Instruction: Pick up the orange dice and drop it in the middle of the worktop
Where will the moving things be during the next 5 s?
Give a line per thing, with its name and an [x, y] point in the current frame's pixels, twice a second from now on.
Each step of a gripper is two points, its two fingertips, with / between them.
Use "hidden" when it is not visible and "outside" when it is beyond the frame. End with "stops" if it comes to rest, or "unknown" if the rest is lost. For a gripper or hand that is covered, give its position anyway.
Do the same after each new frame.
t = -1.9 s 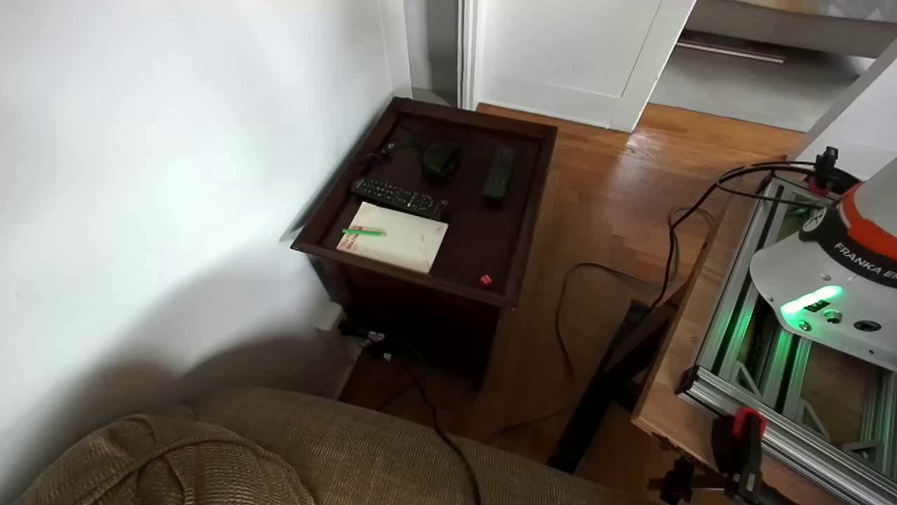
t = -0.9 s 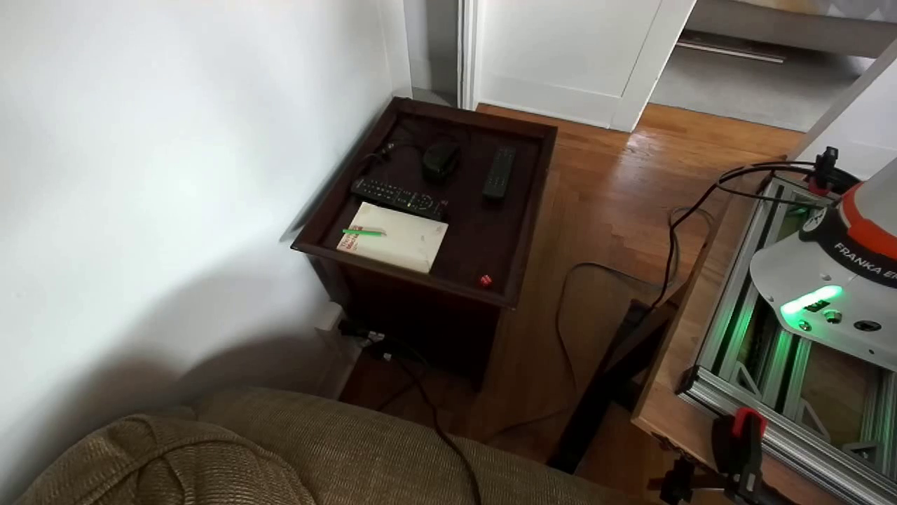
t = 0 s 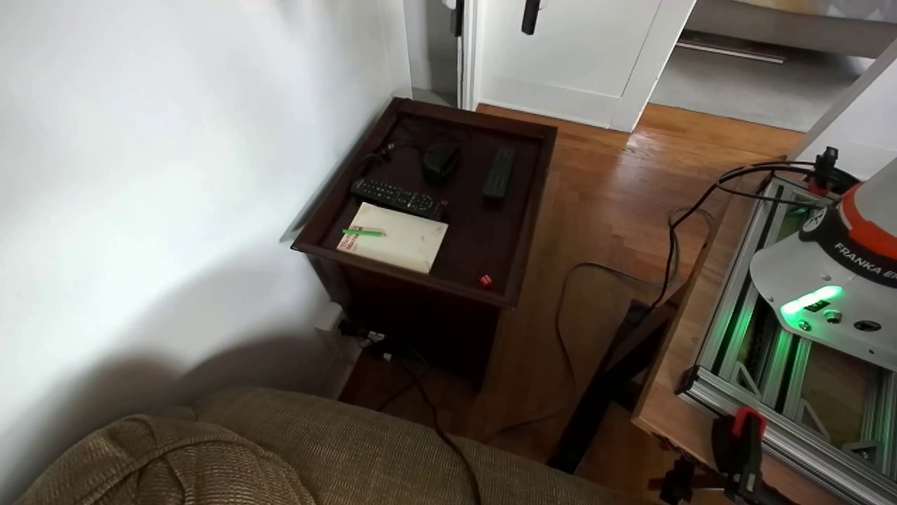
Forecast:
orange dice: [485, 281] [485, 281] [485, 281] [485, 281] [485, 281] [485, 281] [485, 281] [485, 281] [485, 281] [485, 281] [477, 261]
gripper: [525, 34]/[461, 37] [509, 132]/[453, 136] [504, 185]/[453, 189] [502, 191]/[453, 195] [505, 204]/[456, 210] [514, 229]/[468, 238] [508, 248]/[463, 258] [506, 262]/[464, 272] [495, 276]/[479, 280] [495, 276]/[474, 281] [491, 279]/[483, 282]

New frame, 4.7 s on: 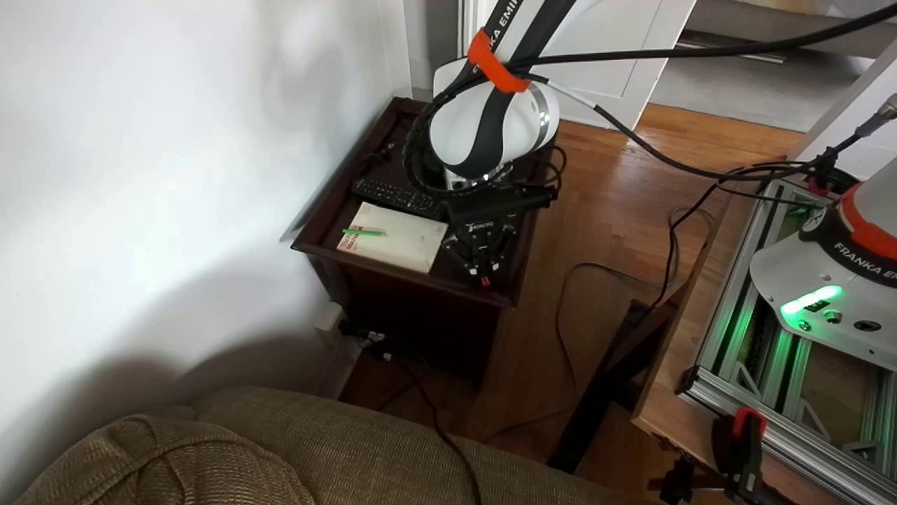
orange dice: [485, 281] [470, 244] [455, 207] [448, 171] [437, 152] [417, 127] [406, 142] [396, 172] [371, 173] stops
gripper: [490, 279]/[481, 282] [479, 267]/[470, 269] [452, 212]/[443, 211] [454, 170]/[445, 167] [443, 155]/[435, 151] [423, 129]/[414, 124] [413, 121]/[405, 116] [414, 120]/[395, 107] [428, 128]/[389, 101] [438, 138]/[397, 118] [506, 150]/[466, 150]

